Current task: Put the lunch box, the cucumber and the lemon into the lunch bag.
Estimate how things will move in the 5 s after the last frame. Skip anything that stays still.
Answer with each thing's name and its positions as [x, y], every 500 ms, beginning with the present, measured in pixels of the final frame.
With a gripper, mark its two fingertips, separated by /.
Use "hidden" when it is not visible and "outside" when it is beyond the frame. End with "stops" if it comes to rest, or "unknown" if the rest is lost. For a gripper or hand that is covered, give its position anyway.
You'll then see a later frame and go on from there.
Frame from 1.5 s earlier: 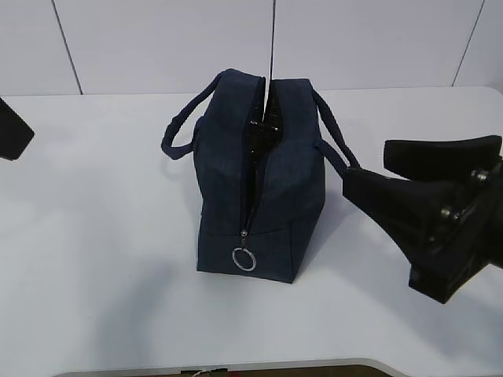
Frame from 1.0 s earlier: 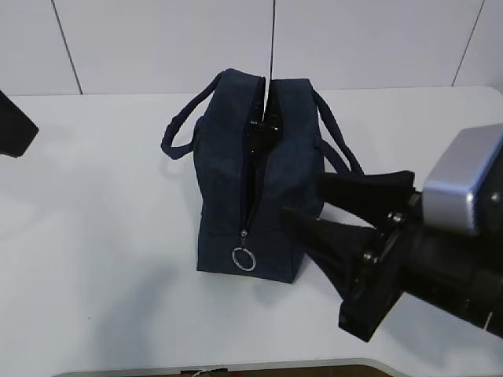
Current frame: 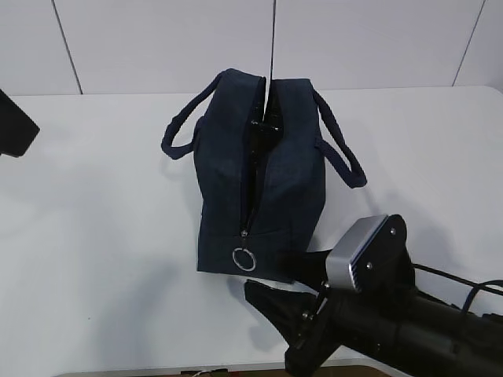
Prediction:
robot's left gripper: [9, 141]/[27, 142] [10, 141]/[28, 142] [14, 141]/[32, 141] [14, 141]/[32, 141] [14, 141]/[32, 141] [15, 141]/[32, 140] [18, 140]/[35, 139] [22, 139]/[39, 138] [23, 139]/[40, 137] [18, 142]/[35, 142] [21, 204]/[39, 206]
robot's right gripper: [250, 291]/[276, 263] [249, 294]/[275, 270] [239, 279]/[265, 258] [224, 277]/[250, 257] [215, 279]/[241, 259] [216, 274]/[242, 256] [223, 268]/[237, 258] [234, 262]/[238, 260] [232, 271]/[232, 271] [228, 258]/[228, 258] [241, 251]/[241, 250]

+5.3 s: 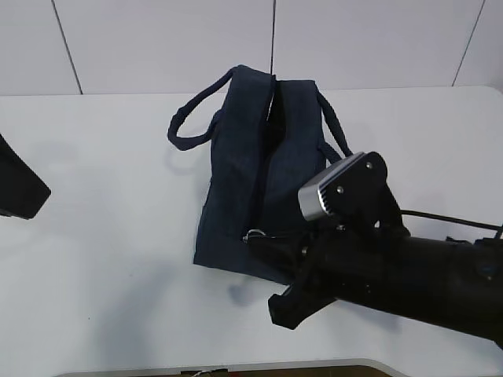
navy lunch bag: [263, 174] [258, 173] [255, 166] [254, 161] [254, 162] [252, 162] [250, 162] [246, 166] [242, 170] [238, 173] [239, 173]
robot's left gripper: [22, 204]/[39, 206] [31, 211]/[48, 215] [67, 196]/[84, 200] [121, 202]/[141, 210] [172, 184]/[191, 194] [198, 178]/[215, 188] [212, 179]/[213, 180] [209, 194]/[209, 195] [195, 199]/[196, 200] [195, 194]/[199, 197] [184, 130]/[205, 139]
robot's right gripper: [254, 247]/[254, 246] [250, 192]/[251, 192] [244, 121]/[244, 120] [250, 110]/[251, 110] [251, 110]/[251, 110] [251, 110]/[251, 110] [251, 100]/[251, 100] [255, 75]/[256, 75] [252, 52]/[252, 52] [263, 50]/[264, 50] [267, 58]/[267, 58]

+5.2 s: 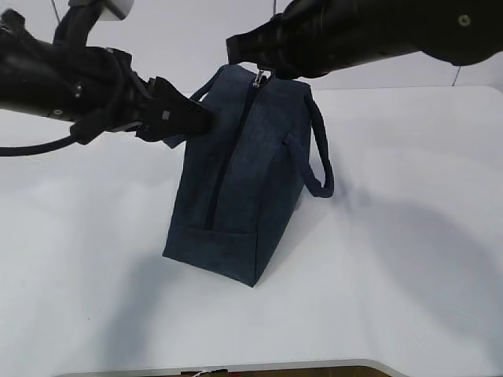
navy lunch bag: [240, 174] [240, 175] [235, 180] [231, 183] [230, 183] [231, 182] [231, 181] [230, 182] [225, 186] [213, 198] [208, 205]
robot's left gripper: [196, 116]/[217, 123] [215, 137]/[217, 138] [204, 155]/[205, 156] [201, 162]/[203, 163] [200, 167]/[201, 168] [187, 135]/[205, 134] [193, 105]/[213, 100] [217, 104]/[235, 97] [226, 127]/[227, 127] [211, 146]/[212, 146] [208, 149]/[208, 149]
robot's right gripper: [266, 59]/[266, 59] [265, 60]/[265, 60] [266, 53]/[266, 53] [262, 44]/[263, 44] [258, 54]/[258, 54] [260, 54]/[260, 54] [259, 55]/[259, 55] [258, 55]/[259, 55] [258, 55]/[258, 55] [259, 69]/[259, 69] [263, 93]/[263, 93]

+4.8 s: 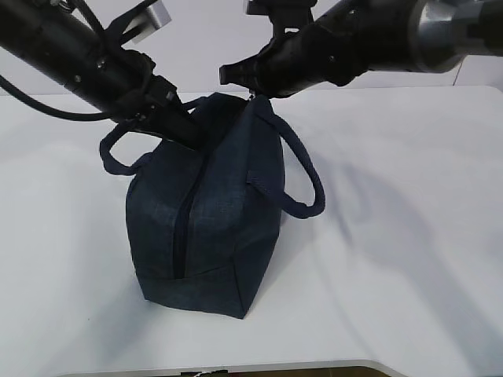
navy lunch bag: [208, 204] [207, 208] [204, 211] [207, 208] [207, 207] [205, 207] [204, 208] [204, 209] [205, 206] [212, 195] [212, 195]
robot's left gripper: [209, 148]/[209, 148] [206, 150]/[206, 150] [205, 152]/[207, 152] [205, 117]/[223, 113] [213, 130]/[230, 126] [229, 130]/[229, 130] [228, 132]/[228, 132] [227, 132]/[228, 132] [222, 137]/[231, 135] stops
robot's right gripper: [262, 87]/[262, 87] [261, 99]/[262, 99] [277, 96]/[278, 96] [281, 96]/[282, 96] [280, 96]/[280, 96] [280, 96]/[281, 96] [286, 110]/[286, 110] [285, 111]/[287, 111] [279, 96]/[302, 94] [282, 61]/[307, 60] [287, 72]/[315, 69]

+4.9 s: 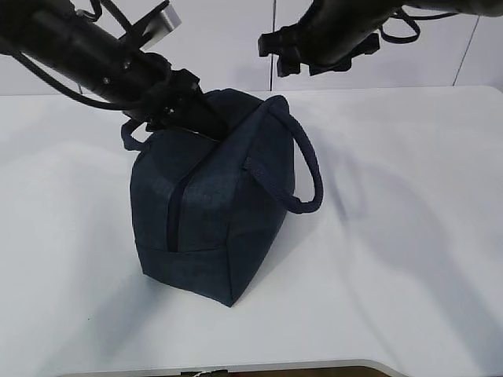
robot's left gripper: [220, 139]/[233, 136] [196, 130]/[209, 126] [161, 92]/[178, 87] [81, 20]/[103, 17] outside/[7, 40] outside stops
robot's right gripper: [284, 70]/[313, 68] [302, 46]/[332, 39] [350, 23]/[385, 11] [389, 16]/[427, 4] outside outside stops

